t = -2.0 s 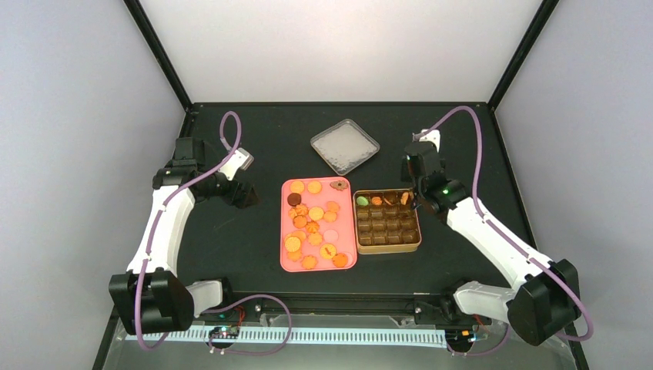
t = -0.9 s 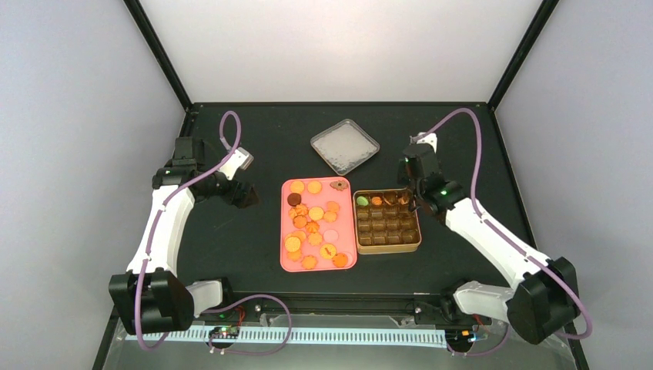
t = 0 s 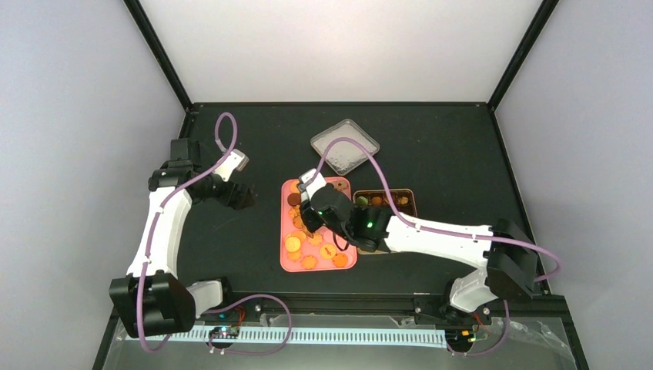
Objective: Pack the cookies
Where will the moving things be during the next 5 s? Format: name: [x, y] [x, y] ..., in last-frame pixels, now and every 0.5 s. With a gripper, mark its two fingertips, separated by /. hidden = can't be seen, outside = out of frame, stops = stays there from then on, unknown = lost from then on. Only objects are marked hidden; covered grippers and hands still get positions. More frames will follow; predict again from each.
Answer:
orange scalloped cookie: [315, 238] [315, 238] [318, 239] [322, 227] [346, 199] [361, 199] [360, 202] [359, 199] stops
right gripper: [307, 236]/[317, 232] [307, 238]/[319, 234] [314, 242]/[323, 238] [318, 230]/[326, 227] [343, 202]/[350, 200] [358, 202]/[366, 200] stops

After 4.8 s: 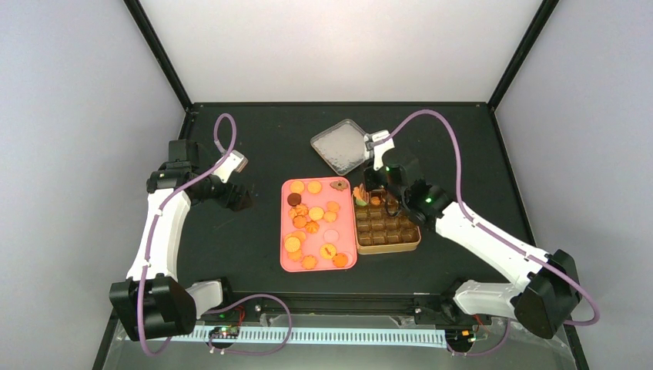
orange scalloped cookie: [358, 193] [360, 200] [362, 205] [361, 209] stops
right gripper: [355, 196]/[364, 195] [358, 203]/[367, 202] [360, 208]/[367, 206] [359, 210]/[367, 207] [356, 210]/[366, 209] [339, 214]/[351, 214] [318, 227]/[329, 226] [296, 240]/[307, 238] [285, 248]/[295, 245] stops

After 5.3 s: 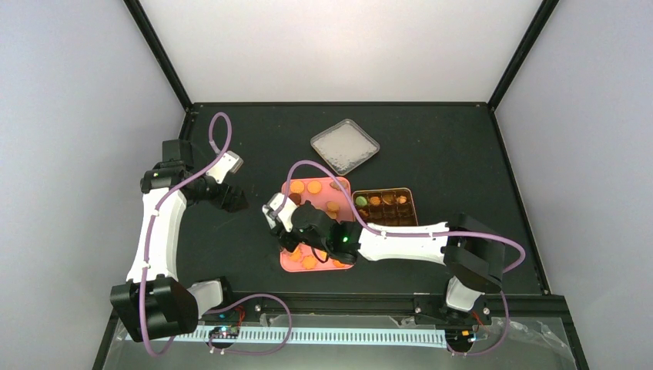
round yellow-orange cookie: hidden hidden [326, 207] [371, 209] [380, 209] stops
right gripper: [284, 249]/[293, 246] [286, 248]/[294, 245] [323, 211]/[330, 209] [367, 208]/[376, 208] [375, 206]/[385, 206] [374, 205]/[384, 205] [373, 206]/[383, 205] [373, 208]/[382, 207] [373, 210]/[381, 207] stops

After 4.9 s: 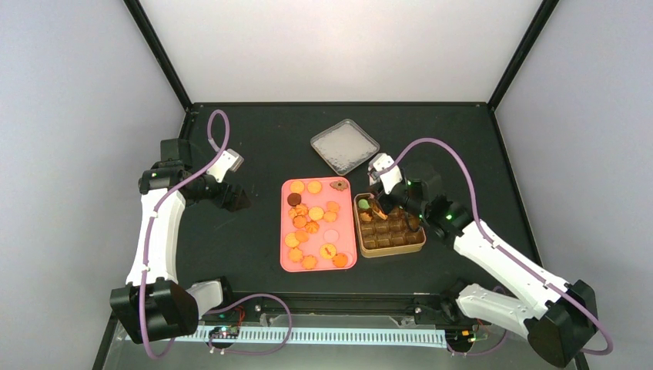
right gripper: [375, 214]/[383, 210] [377, 212]/[384, 209] [372, 208]/[382, 205] [364, 204]/[375, 204] [349, 223]/[360, 222] [334, 241]/[344, 240] [322, 254]/[333, 253] [319, 253]/[329, 252] [303, 236]/[313, 235] [294, 237]/[304, 238] [294, 233]/[306, 235]

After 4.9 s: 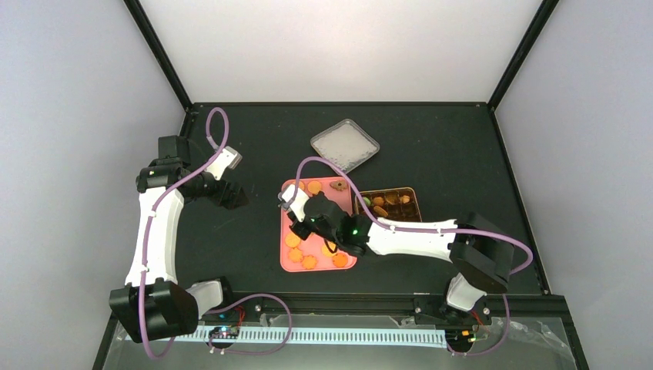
round orange cookie: hidden [305, 232] [304, 231] [303, 229] [310, 231] hidden [374, 176] [390, 199] [393, 210] [394, 211] hidden
right gripper: [294, 233]/[305, 235] [298, 230]/[309, 231] [298, 232]/[308, 232] [300, 233]/[308, 231] [307, 235]/[315, 233] [315, 232]/[323, 231] [358, 190]/[366, 191] [386, 201]/[394, 199] [387, 205]/[396, 204] [386, 206]/[396, 204] [336, 231]/[346, 232]

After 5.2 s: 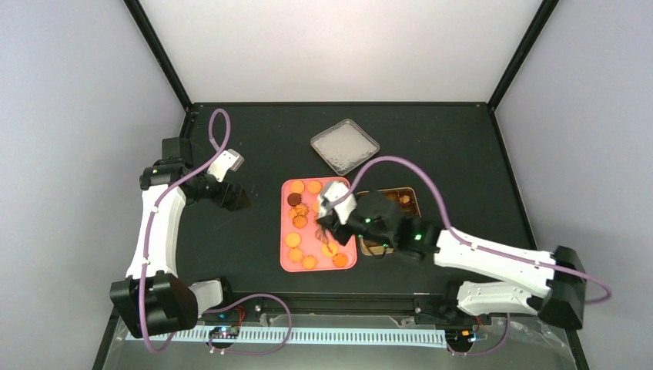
orange scalloped cookie: [309, 263] [309, 263] [309, 263] [309, 263] [309, 263] [309, 263] [310, 262] [311, 259] [335, 229] [404, 207] [408, 208]
right gripper: [318, 239]/[329, 241] [303, 256]/[313, 255] [303, 260]/[312, 259] [303, 263]/[312, 262] [306, 265]/[313, 262] [307, 267]/[313, 264] [307, 266]/[314, 264] [308, 263]/[315, 261] [332, 232]/[339, 231] [400, 208]/[408, 207] [404, 210]/[412, 208]

